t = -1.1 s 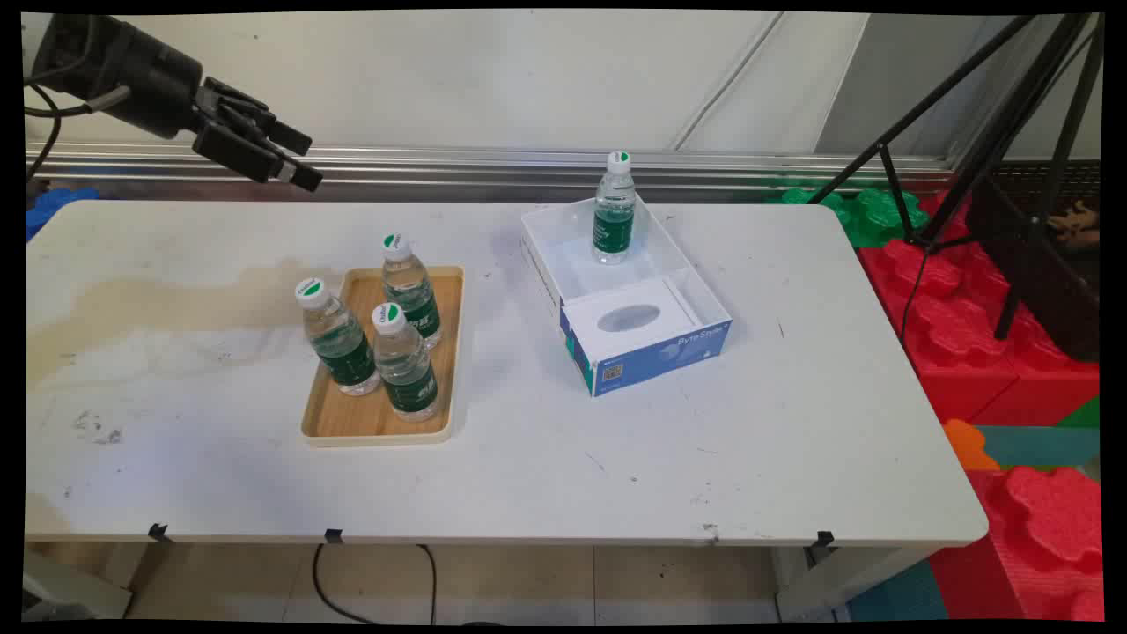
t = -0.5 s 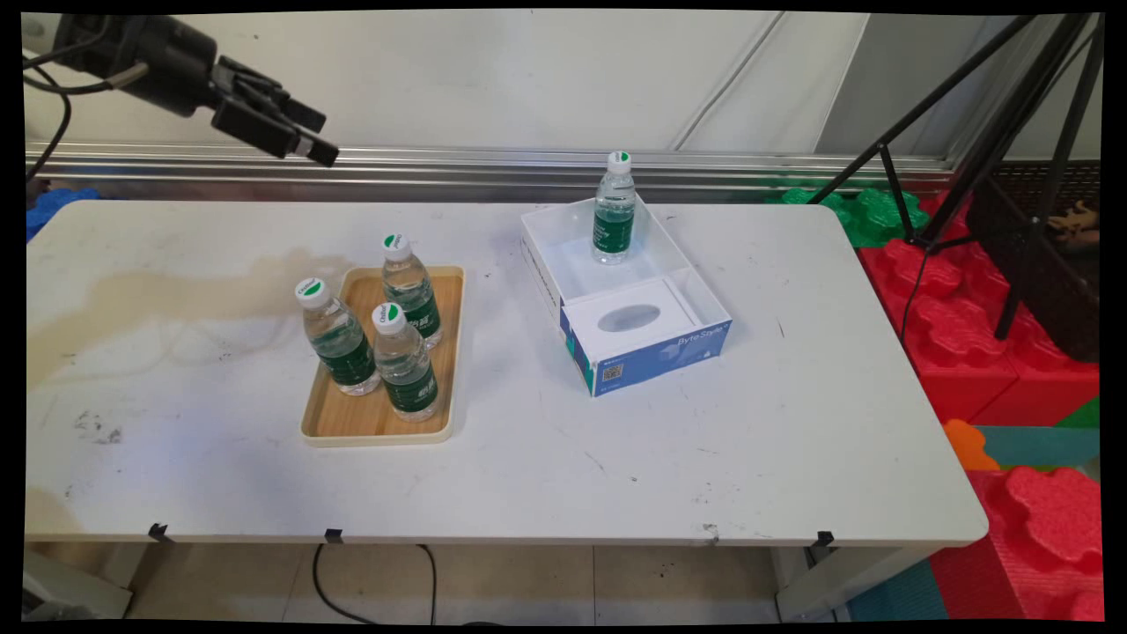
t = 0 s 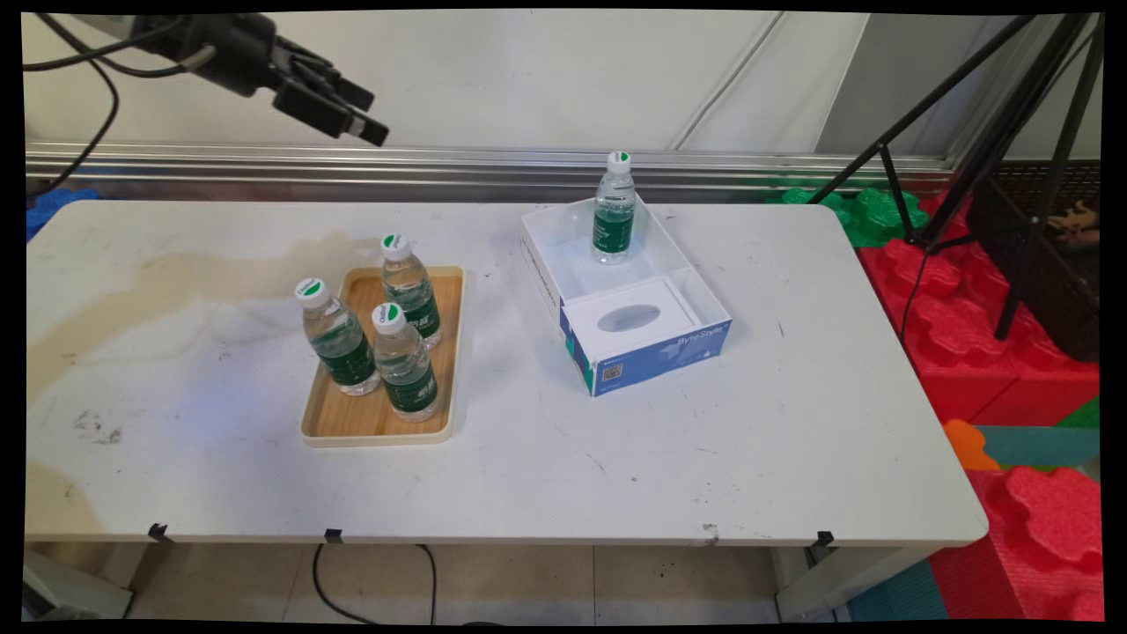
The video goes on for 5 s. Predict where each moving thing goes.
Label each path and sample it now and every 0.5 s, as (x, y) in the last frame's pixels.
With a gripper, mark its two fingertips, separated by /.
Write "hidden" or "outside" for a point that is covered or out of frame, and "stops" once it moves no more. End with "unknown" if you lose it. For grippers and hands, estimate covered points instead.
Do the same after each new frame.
water bottle with green label: (615, 211) (615, 211) (615, 211) (615, 211) (615, 211) (615, 211) (615, 211) (616, 207) (607, 192) (573, 161) (520, 129)
black robot gripper: (384, 136)/(370, 102) (447, 141)/(430, 107) (503, 160)/(485, 126) (550, 183)/(530, 150) (582, 201)/(563, 168) (603, 214)/(586, 180) (618, 216)/(600, 183) (623, 210)/(609, 188) (614, 195)/(600, 173) (578, 162)/(565, 140) (522, 128)/(511, 107)

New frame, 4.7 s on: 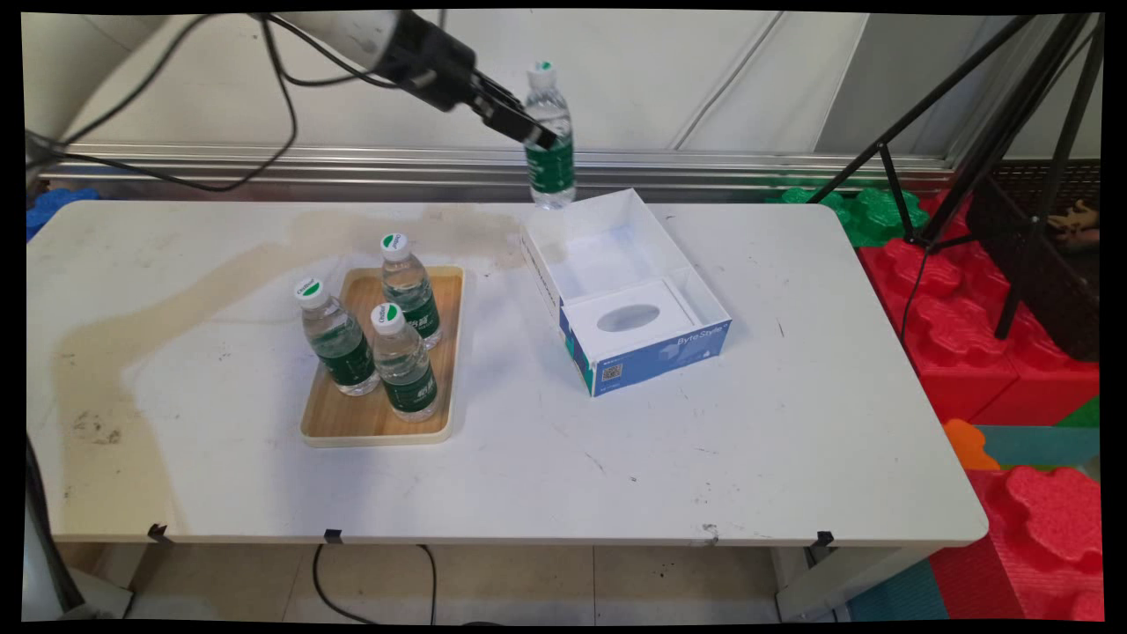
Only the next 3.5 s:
water bottle with green label: (549, 143) (495, 118) (407, 123) (335, 164) (317, 217) (331, 232) (345, 248) (356, 261)
black robot gripper: (553, 141)/(541, 120) (495, 116)/(486, 95) (405, 122)/(398, 100) (330, 164)/(325, 141) (312, 218)/(310, 194) (326, 235)/(324, 210) (341, 251)/(339, 226) (352, 264)/(350, 240)

